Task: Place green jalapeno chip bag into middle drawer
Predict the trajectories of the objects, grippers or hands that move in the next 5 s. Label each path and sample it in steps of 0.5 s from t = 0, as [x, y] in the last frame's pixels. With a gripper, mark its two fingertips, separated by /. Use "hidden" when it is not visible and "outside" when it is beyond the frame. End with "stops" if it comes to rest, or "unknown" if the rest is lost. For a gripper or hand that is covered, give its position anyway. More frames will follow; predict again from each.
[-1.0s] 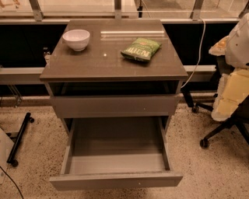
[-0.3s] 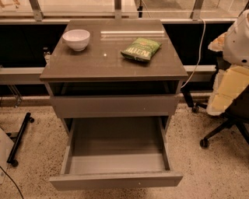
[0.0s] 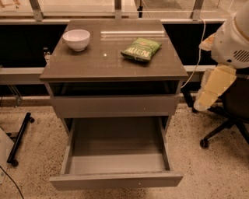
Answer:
green jalapeno chip bag: [141, 49] [141, 49] [141, 49] [141, 49] [141, 49] [141, 49] [141, 49] [141, 49] [141, 49] [138, 48] [136, 52]
robot gripper with yellow fingers: [198, 108]/[200, 46] [185, 101]/[189, 46] [178, 96]/[183, 45] [166, 93]/[177, 45] [155, 89]/[170, 45] [144, 81]/[161, 46] [136, 74]/[153, 45] [134, 68]/[148, 43] [131, 62]/[144, 41] [131, 57]/[137, 46] [131, 57]/[134, 51]

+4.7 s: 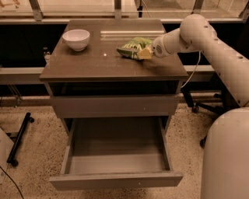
green jalapeno chip bag: [137, 48] [135, 53] [133, 58] [132, 74] [133, 111] [133, 136] [131, 137] [127, 144] [122, 149] [118, 152] [116, 155]
robot gripper with yellow fingers: [131, 55]/[135, 48] [131, 58]/[133, 52] [130, 60]/[132, 55] [130, 74]/[132, 70] [132, 110]/[133, 105] [133, 134]/[134, 130] [131, 136]/[133, 132] [126, 143]/[127, 139] [121, 148]/[122, 144] [117, 151]/[118, 148] [114, 155]/[115, 151]

